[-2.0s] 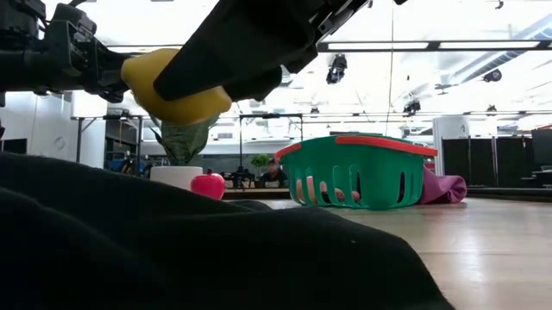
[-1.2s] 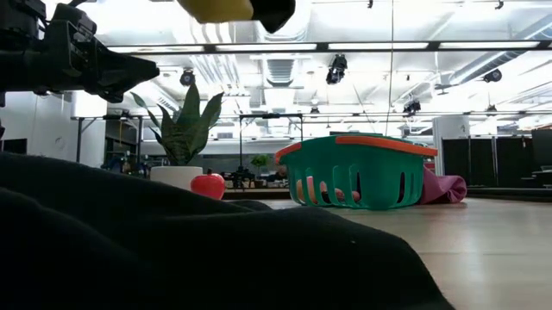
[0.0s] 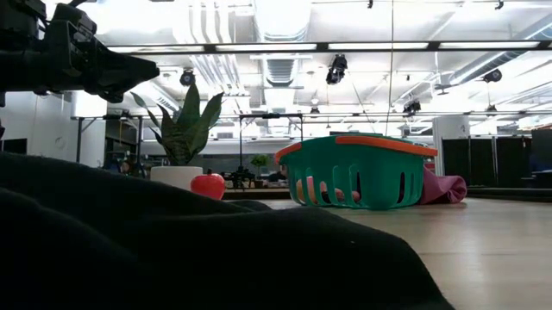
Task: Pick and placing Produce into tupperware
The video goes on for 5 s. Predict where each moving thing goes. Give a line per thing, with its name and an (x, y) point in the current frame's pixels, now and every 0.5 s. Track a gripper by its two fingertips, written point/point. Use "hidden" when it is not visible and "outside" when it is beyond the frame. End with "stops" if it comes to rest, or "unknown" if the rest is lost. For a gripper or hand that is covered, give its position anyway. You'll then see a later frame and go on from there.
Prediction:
robot's right gripper: outside outside outside outside outside outside outside outside outside outside (333, 10)/(342, 15)

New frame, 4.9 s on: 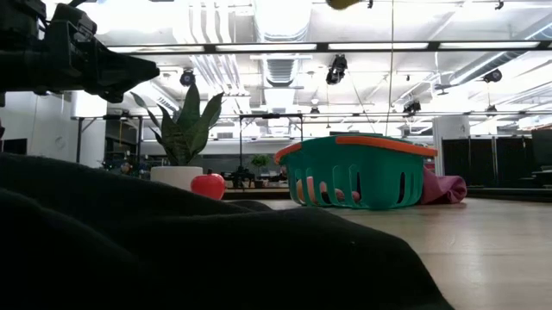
yellow lemon: (343, 0) (344, 40) (339, 70) (340, 71) (341, 73) (341, 74) (344, 80) (344, 81) (345, 82) (349, 82) (352, 89)
robot's right gripper: (332, 0)/(340, 6) (336, 47)/(343, 50) (333, 75)/(335, 78) (321, 62)/(324, 65) (340, 85)/(339, 88) (333, 80)/(336, 84) (336, 86)/(340, 89) (336, 87)/(340, 89) (340, 86)/(339, 90) (343, 91)/(343, 96) (346, 93)/(345, 99)

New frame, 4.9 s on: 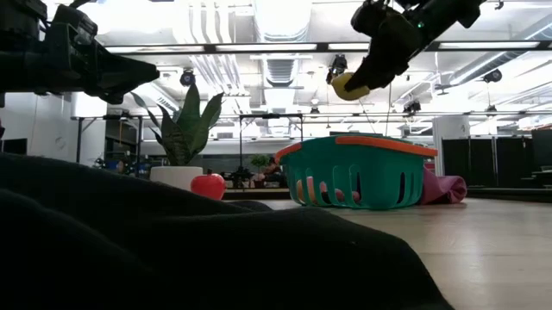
yellow lemon: (351, 86) (358, 99) (366, 112) (371, 115) (378, 121) (381, 126) (380, 128) hidden hidden hidden hidden
robot's right gripper: (346, 93)/(344, 98) (352, 101)/(350, 107) (362, 117)/(361, 122) (369, 120)/(368, 126) (376, 121)/(373, 130) (378, 133)/(377, 138) (374, 133)/(377, 137) (355, 150)/(363, 152) (357, 168)/(364, 167) (355, 166)/(365, 165) (338, 147)/(352, 146)

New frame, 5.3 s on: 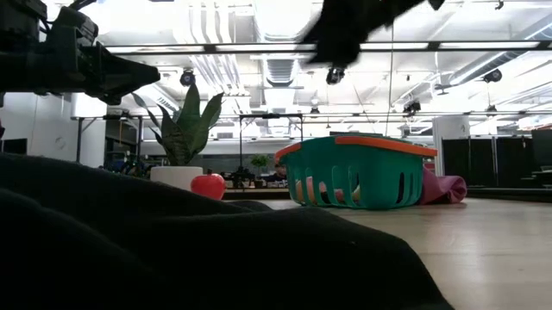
robot's left gripper: (159, 79)/(157, 76) (159, 78)/(156, 75) (158, 73)/(156, 70) (157, 60)/(155, 56) (149, 24)/(144, 18) outside (158, 61)/(163, 26) (64, 114)/(95, 95) outside/(43, 147) outside/(30, 184) outside/(15, 209)
robot's right gripper: (295, 53)/(302, 68) (299, 17)/(292, 43) (244, 38)/(249, 59) outside outside outside outside outside outside (365, 17)/(365, 17) (365, 17)/(365, 17)

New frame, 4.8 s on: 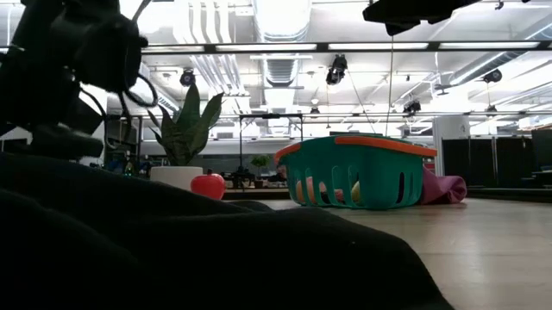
small red strawberry: hidden hidden hidden hidden hidden hidden hidden hidden (305, 73) (338, 110) hidden
robot's left gripper: outside/(21, 200) outside/(21, 222) outside/(19, 223) outside/(11, 223) outside/(0, 221) (13, 192)/(24, 196) (190, 82)/(197, 71) (257, 26)/(262, 15) (310, 53)/(315, 43) (332, 96)/(340, 91) (337, 126)/(345, 123)
robot's right gripper: (365, 17)/(365, 17) (365, 18)/(365, 18) (366, 20)/(365, 20) (366, 20)/(365, 20) (366, 20)/(365, 20) (366, 20)/(365, 20) (365, 17)/(364, 18) outside outside outside outside

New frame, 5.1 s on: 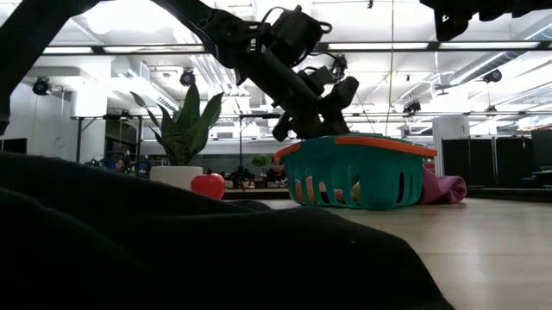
robot's left gripper: (336, 130)/(344, 126) (332, 133)/(344, 128) (343, 85)/(354, 79) outside outside outside outside outside outside outside outside
robot's right gripper: outside outside (420, 0)/(420, 1) outside outside stops

